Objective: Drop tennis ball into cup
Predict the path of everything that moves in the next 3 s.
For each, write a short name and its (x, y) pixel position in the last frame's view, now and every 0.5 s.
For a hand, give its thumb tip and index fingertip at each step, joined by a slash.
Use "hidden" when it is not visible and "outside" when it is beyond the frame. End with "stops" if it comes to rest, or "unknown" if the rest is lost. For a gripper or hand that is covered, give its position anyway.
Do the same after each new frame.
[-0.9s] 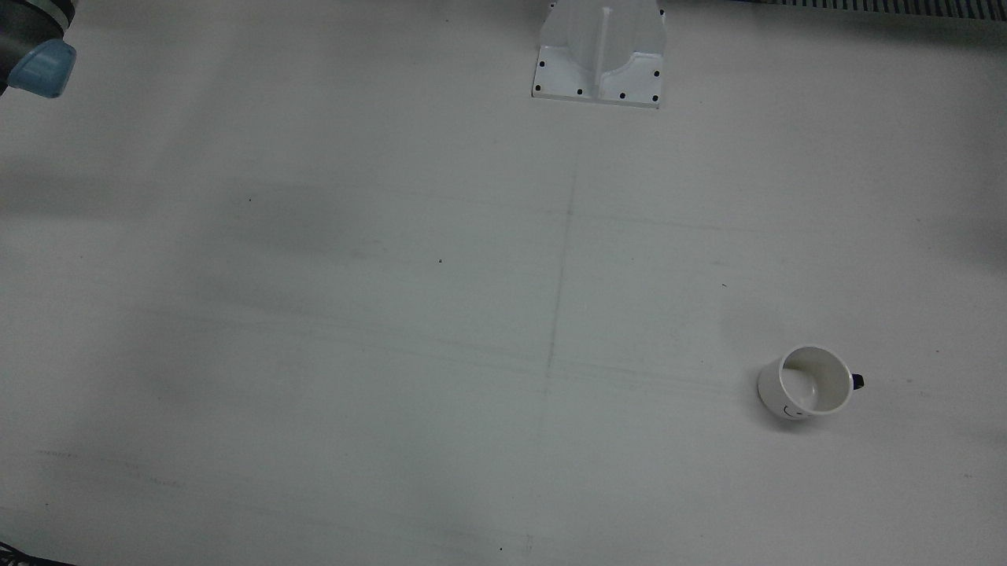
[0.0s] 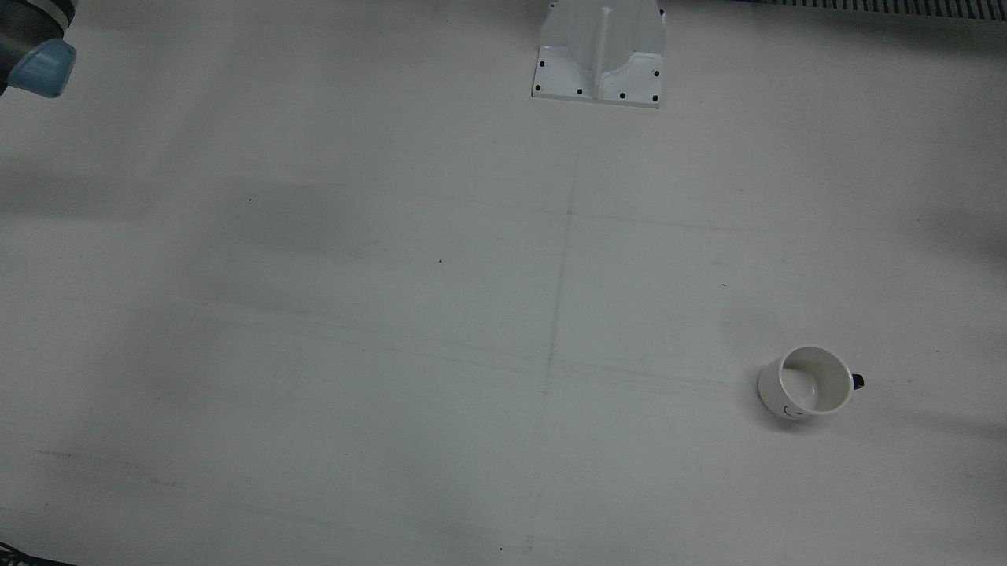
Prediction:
yellow tennis ball: hidden hidden hidden (832, 378) (816, 383) (808, 387) (804, 390)
five-fingered robot hand: outside outside outside (838, 307)/(805, 404) (846, 310)/(810, 454) outside outside

